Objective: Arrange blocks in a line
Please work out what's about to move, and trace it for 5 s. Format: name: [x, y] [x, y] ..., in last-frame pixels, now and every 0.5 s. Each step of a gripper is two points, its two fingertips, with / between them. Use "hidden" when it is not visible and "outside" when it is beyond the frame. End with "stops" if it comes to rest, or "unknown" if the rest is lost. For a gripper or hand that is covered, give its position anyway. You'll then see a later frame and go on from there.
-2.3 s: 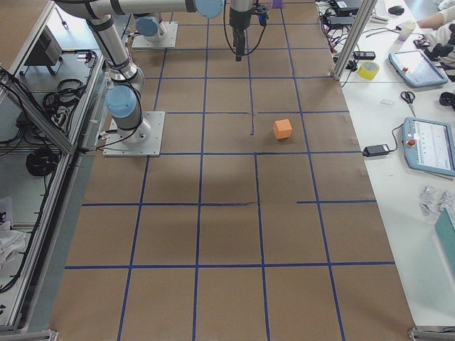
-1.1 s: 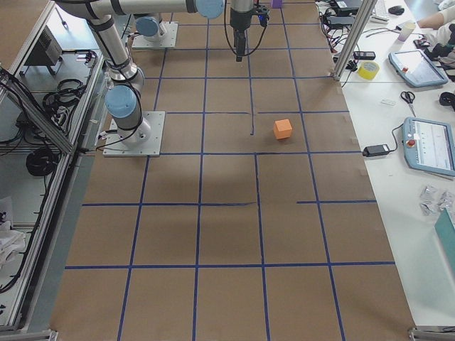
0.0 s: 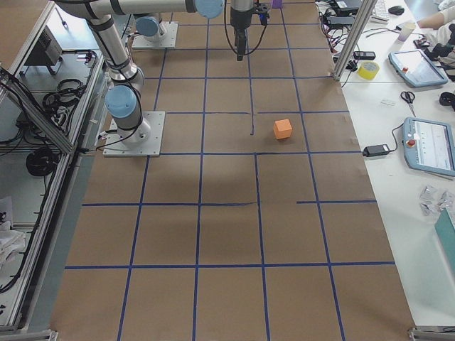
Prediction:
robot's right gripper: [237, 46]/[240, 60] [239, 47]/[241, 61] [245, 50]/[247, 64] [255, 55]/[257, 69] [268, 83]/[270, 98] [277, 102]/[281, 116] [281, 112]/[285, 126] [283, 119]/[287, 133] [284, 117]/[288, 132] [282, 118]/[288, 133] [281, 121]/[287, 135]

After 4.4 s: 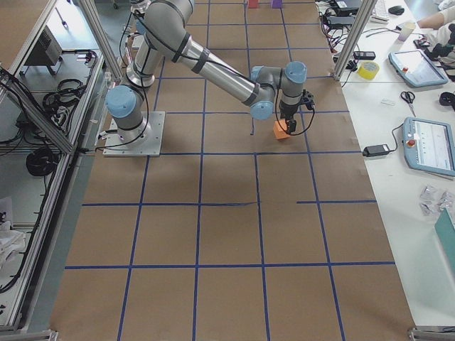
orange foam cube: [282, 129] [282, 121] [283, 114] [283, 107] [278, 90] [273, 74] [270, 66] stops
robot's right gripper: [283, 117]/[288, 132] [281, 121]/[287, 135] [282, 124]/[286, 133] [284, 104]/[286, 112] [277, 78]/[278, 86] [274, 63]/[274, 70] [270, 62]/[270, 69] [268, 61]/[270, 70] [267, 51]/[268, 62] [268, 47]/[270, 59] [269, 50]/[271, 63]

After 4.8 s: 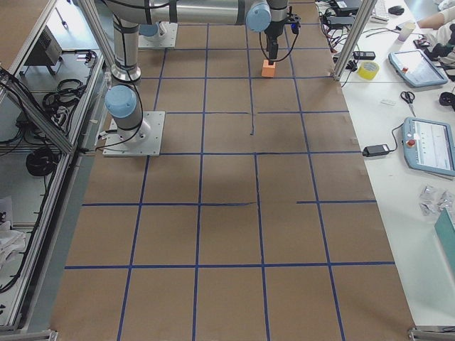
orange foam cube: [269, 68] [269, 68] [269, 68] [269, 68] [269, 68] [269, 68] [269, 68] [269, 67] [273, 56] hidden hidden
robot's left gripper: outside outside [265, 5]/[264, 15] [272, 32]/[271, 42] [272, 47]/[270, 58] [270, 56]/[268, 67] [268, 62]/[267, 72] [267, 65]/[266, 73] [271, 55]/[271, 61] [272, 29]/[273, 35] [265, 5]/[267, 11]
robot's right gripper: [269, 51]/[271, 64] [266, 45]/[268, 58] [255, 44]/[256, 57] stops

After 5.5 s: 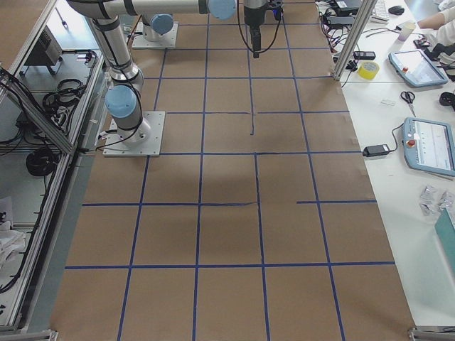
robot's left gripper: outside outside outside outside outside outside/[264, 0] outside/[264, 4] stops

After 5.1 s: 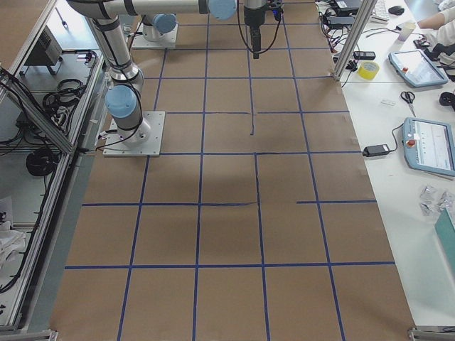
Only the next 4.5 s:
robot's left gripper: outside/[263, 4] outside outside outside outside outside outside outside stops

